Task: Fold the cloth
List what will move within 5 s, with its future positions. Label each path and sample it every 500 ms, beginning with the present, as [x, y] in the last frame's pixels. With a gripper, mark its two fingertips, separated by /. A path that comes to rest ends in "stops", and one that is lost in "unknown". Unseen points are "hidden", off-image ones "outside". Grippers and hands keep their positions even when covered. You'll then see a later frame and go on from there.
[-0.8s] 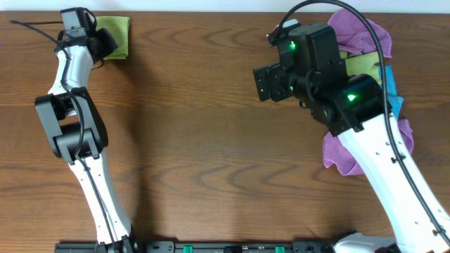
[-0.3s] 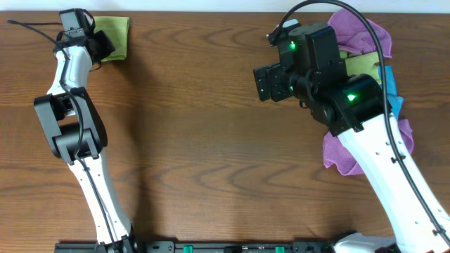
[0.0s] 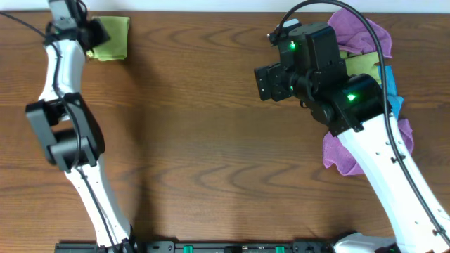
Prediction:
robot's left gripper: [87, 34]/[103, 26] [87, 19]/[113, 12] [120, 67]/[161, 73] [107, 118]/[153, 123] [100, 138]/[146, 144] [53, 169]/[106, 170] [13, 221]/[72, 207] [36, 191]/[88, 174] [81, 151]/[125, 147] [94, 149]/[134, 146] [107, 153]/[143, 151]
robot's right gripper: [257, 73]/[294, 60] [277, 81]/[321, 68] [306, 123]/[353, 112] [295, 150]/[335, 141] [291, 151]/[330, 142] stops

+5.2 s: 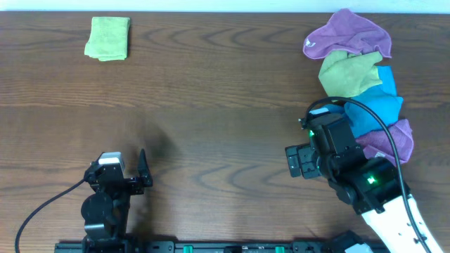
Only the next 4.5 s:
robot's right gripper: [291, 152]/[329, 142] [291, 152]/[329, 142] [291, 151]/[330, 142] [329, 142]/[372, 144] [320, 163]/[361, 162] [317, 171]/[356, 169] [314, 187]/[352, 185] stops

